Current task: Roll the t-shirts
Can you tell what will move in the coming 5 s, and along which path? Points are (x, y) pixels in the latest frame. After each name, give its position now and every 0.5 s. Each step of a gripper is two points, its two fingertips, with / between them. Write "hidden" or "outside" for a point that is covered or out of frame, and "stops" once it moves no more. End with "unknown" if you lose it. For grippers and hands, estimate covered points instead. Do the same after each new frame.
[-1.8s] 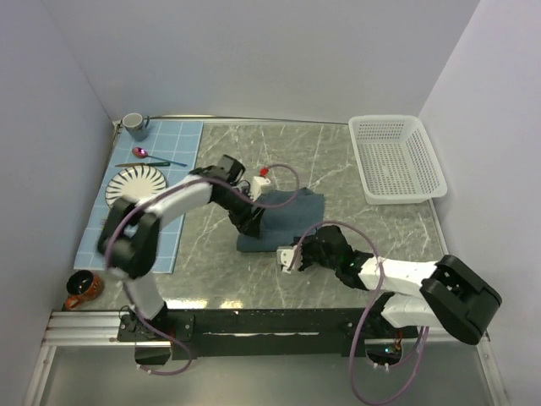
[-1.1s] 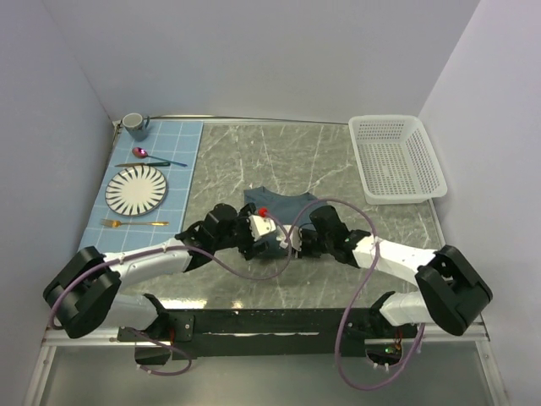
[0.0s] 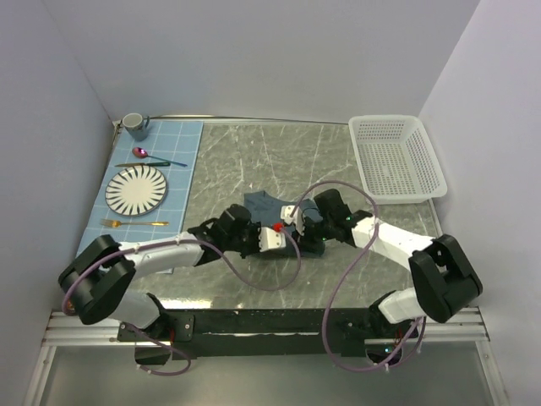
dark blue t-shirt: (283, 226) (285, 231) (285, 232) (285, 232) (285, 232) (283, 232) (281, 233) (278, 235) (274, 240) stops
robot's left gripper: (266, 243)/(266, 245) (270, 246)/(270, 247) (272, 242)/(272, 243) (270, 243)/(270, 244) (270, 244)/(271, 244) (270, 245)/(270, 246) (270, 246)/(270, 246) (263, 245)/(266, 249) (253, 232)/(260, 249) (260, 247)/(264, 269) (260, 252)/(261, 259)
robot's right gripper: (295, 249)/(295, 245) (300, 252)/(300, 250) (300, 248)/(301, 247) (328, 223)/(337, 218) (307, 268)/(313, 239) (302, 259)/(300, 236) (297, 248)/(295, 231) (295, 246)/(295, 243) (295, 258)/(294, 253) stops

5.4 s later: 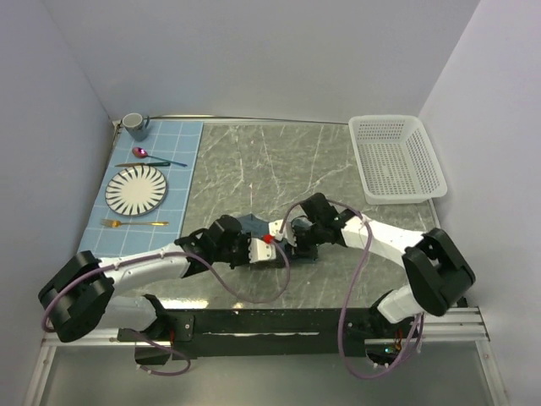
dark blue t-shirt: (274, 241) (273, 239) (274, 234) (274, 233) (274, 233) (274, 233) (270, 233) (266, 232) (267, 232) (268, 232) (272, 233)
robot's left gripper: (256, 254)/(256, 254) (254, 237)/(254, 237) (257, 231)/(257, 231) (257, 232)/(257, 232) (256, 233)/(256, 233) (256, 235)/(256, 235) (256, 235)/(256, 235) (240, 221)/(245, 228) (239, 239)/(243, 264) (252, 229)/(254, 253) (253, 238)/(253, 241)
robot's right gripper: (291, 257)/(290, 253) (289, 244)/(289, 241) (289, 242)/(290, 240) (310, 242)/(317, 233) (297, 256)/(303, 226) (296, 259)/(290, 236) (290, 245)/(287, 234) (285, 238)/(283, 230) (288, 239)/(286, 232) stops

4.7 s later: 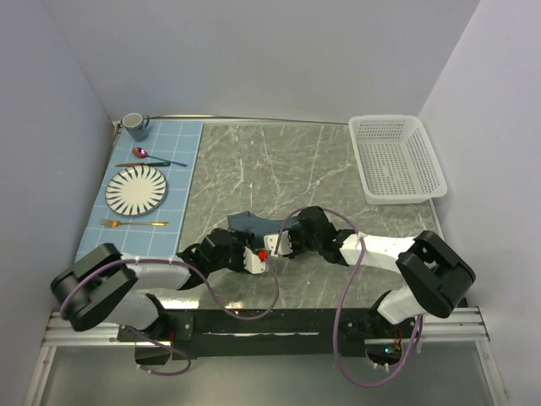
dark blue t-shirt: (269, 231) (275, 235) (278, 233) (280, 230) (285, 231) (289, 230) (291, 230) (291, 231) (292, 231) (293, 233) (297, 233)
robot's left gripper: (249, 232)/(250, 253) (252, 238)/(252, 239) (255, 230)/(255, 231) (261, 221)/(261, 222) (272, 214)/(273, 214) (277, 214)/(278, 214) (278, 215)/(278, 215) (279, 218)/(280, 218) stops
robot's right gripper: (289, 240)/(288, 232) (291, 240)/(291, 232) (293, 238)/(294, 233) (294, 237)/(296, 234) (296, 239)/(299, 239) (307, 238)/(324, 226) (295, 246)/(305, 216) (298, 253)/(302, 226) (297, 256)/(298, 230) (291, 247)/(292, 223) (289, 240)/(289, 221)

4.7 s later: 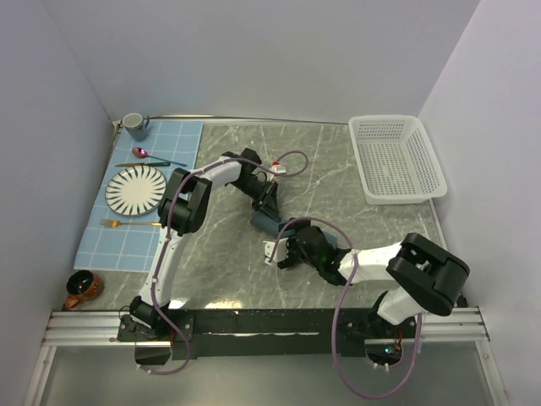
dark blue t-shirt: (294, 234) (298, 232) (301, 229) (305, 227) (329, 189) (368, 151) (396, 138) (408, 140) (406, 143) (403, 145) (401, 145)
robot's left gripper: (280, 222)/(281, 222) (278, 221)/(279, 221) (276, 222)/(277, 221) (247, 157)/(254, 158) (225, 150)/(234, 153) (220, 154)/(229, 159) (221, 165)/(231, 169) (222, 171)/(232, 173) stops
robot's right gripper: (290, 244)/(291, 220) (288, 237)/(289, 222) (288, 233)/(289, 224) (299, 226)/(301, 217) (316, 177)/(322, 168) (376, 132)/(386, 127) (406, 143)/(414, 139) (405, 145)/(412, 139) (403, 145)/(409, 140) (409, 153)/(414, 147) (409, 158)/(414, 153)

